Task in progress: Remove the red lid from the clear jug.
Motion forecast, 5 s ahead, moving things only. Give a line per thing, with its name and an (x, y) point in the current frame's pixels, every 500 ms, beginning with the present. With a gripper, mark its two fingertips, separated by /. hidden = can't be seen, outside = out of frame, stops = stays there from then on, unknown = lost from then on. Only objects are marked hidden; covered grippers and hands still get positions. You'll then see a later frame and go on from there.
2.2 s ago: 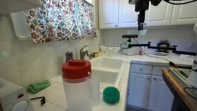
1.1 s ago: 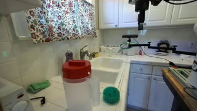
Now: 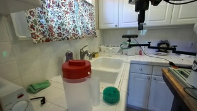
gripper: (139, 30)/(140, 30) (137, 29)/(138, 29) (125, 25)/(127, 26) (109, 20)/(112, 21) (110, 20)/(114, 22) (108, 21)/(112, 23) (98, 29)/(103, 33) (94, 36)/(101, 40) (93, 38)/(100, 42) (88, 45)/(90, 49) (88, 48)/(85, 54)

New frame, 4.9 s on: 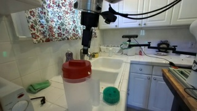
red lid: (77, 71) (77, 71) (77, 71) (77, 71) (77, 71) (77, 72) (77, 72) (76, 71) (74, 68) (72, 63) (72, 58)
gripper: (87, 47)/(85, 53) (87, 51)/(84, 58) (84, 50)/(80, 57) (80, 54)/(76, 62) (76, 57)/(71, 67) (76, 60)/(72, 67) (73, 61)/(71, 64) (72, 61)/(70, 64) (70, 57)/(68, 60) (69, 52)/(67, 54) (67, 45)/(64, 47)

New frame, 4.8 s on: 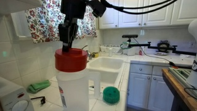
red lid: (71, 60) (73, 54) (75, 47) (77, 46) (76, 46) (74, 46) (75, 54) (75, 54) (77, 58) (78, 62) (78, 67)
gripper: (68, 48)/(65, 51) (66, 38)/(64, 40) (73, 36)/(70, 37) (76, 37)/(73, 38) (75, 37)/(73, 37) (73, 38)/(70, 39) (74, 46)/(71, 47) (76, 48)/(72, 49) (76, 51)/(73, 52) (78, 55)/(74, 56) (77, 61)/(74, 62)

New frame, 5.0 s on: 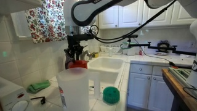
red lid: (78, 67) (78, 68) (76, 71) (73, 75) (71, 80) (70, 82) stops
gripper: (77, 61)/(74, 62) (78, 62)/(75, 63) (80, 66)/(76, 68) (74, 71)/(71, 72) (70, 75)/(66, 77) (69, 77)/(66, 79) (72, 72)/(63, 77) (72, 58)/(60, 61) (80, 51)/(68, 53) (91, 46)/(80, 50) (104, 45)/(95, 49)

